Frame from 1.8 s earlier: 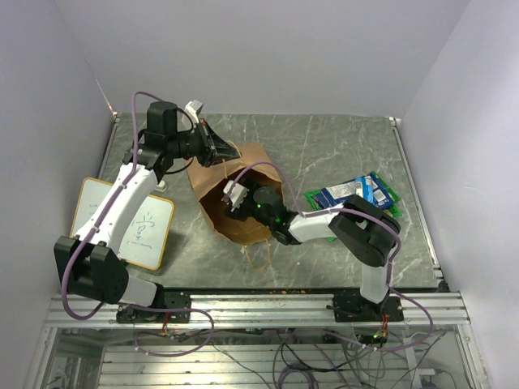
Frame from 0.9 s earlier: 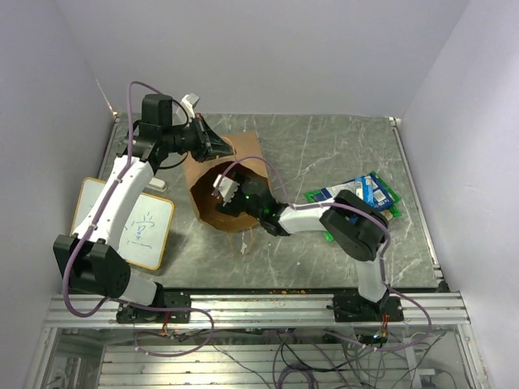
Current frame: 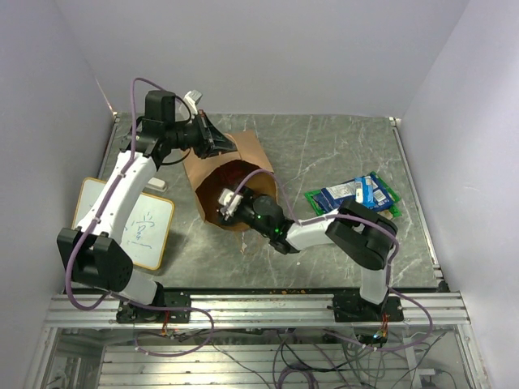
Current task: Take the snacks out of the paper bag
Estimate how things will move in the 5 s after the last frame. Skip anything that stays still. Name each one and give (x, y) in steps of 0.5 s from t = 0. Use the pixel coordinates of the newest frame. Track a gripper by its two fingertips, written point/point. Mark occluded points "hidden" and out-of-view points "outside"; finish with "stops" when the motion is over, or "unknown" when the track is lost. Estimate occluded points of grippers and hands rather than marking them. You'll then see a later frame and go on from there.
robot's left gripper: (238, 148)/(239, 148) (240, 146)/(240, 146) (251, 145)/(251, 145) (249, 151)/(249, 151) (241, 154)/(241, 154) (229, 155)/(230, 154) (231, 153)/(231, 153) (236, 154)/(236, 154) (236, 154)/(237, 154) (232, 156)/(232, 156) (231, 157)/(232, 157)
robot's right gripper: (217, 205)/(228, 186) (218, 195)/(225, 177) (214, 188)/(223, 172) (215, 179)/(223, 166) (227, 172)/(227, 172) (229, 182)/(229, 182) (227, 180)/(228, 178) (221, 183)/(237, 165) (219, 181)/(237, 168) (229, 177)/(229, 177) (224, 186)/(224, 186)

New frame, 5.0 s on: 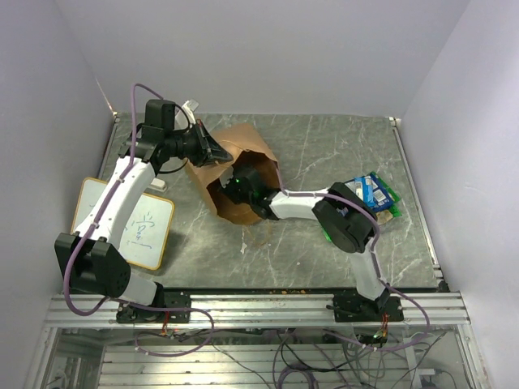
brown paper bag: (234, 173) (231, 186) (233, 186) (233, 184) (233, 181) (233, 178) stops
small red snack packet: hidden hidden hidden (243, 190) (249, 174) (253, 165) hidden hidden hidden (348, 200) (348, 201)
robot's left gripper: (231, 157)/(232, 157) (230, 158)/(230, 158) (228, 158)/(228, 158) (228, 155)/(229, 155) (228, 153)/(228, 153) (224, 142)/(224, 142) stops
robot's right gripper: (223, 187)/(223, 187) (237, 195)/(237, 195) (245, 195)/(245, 195) (247, 195)/(247, 195) (252, 179)/(252, 179) (284, 154)/(284, 154) (352, 158)/(352, 158) (361, 184)/(361, 184) (353, 197)/(353, 197) (345, 210)/(345, 210) (342, 215)/(350, 203)

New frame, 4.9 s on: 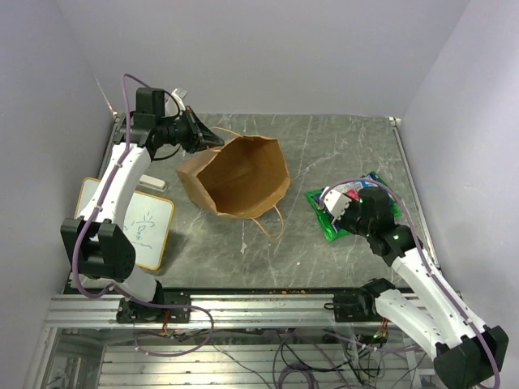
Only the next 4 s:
brown paper bag: (234, 176) (236, 179) (233, 165) (228, 159) (212, 152) (197, 150) (182, 150) stops
robot's left gripper: (223, 142)/(224, 142) (243, 127)/(243, 126) (231, 103)/(231, 103) (210, 93)/(211, 93) (177, 118)/(177, 117) (143, 140)/(149, 111) (121, 140)/(133, 110) (155, 129)/(181, 113) (153, 134)/(189, 138)
robot's right gripper: (343, 215)/(348, 207) (335, 182)/(362, 164) (326, 168)/(355, 154) (324, 163)/(354, 154) (323, 157)/(352, 152) (324, 156)/(353, 154) (324, 156)/(354, 154) (328, 136)/(358, 137) (371, 137)/(407, 142)

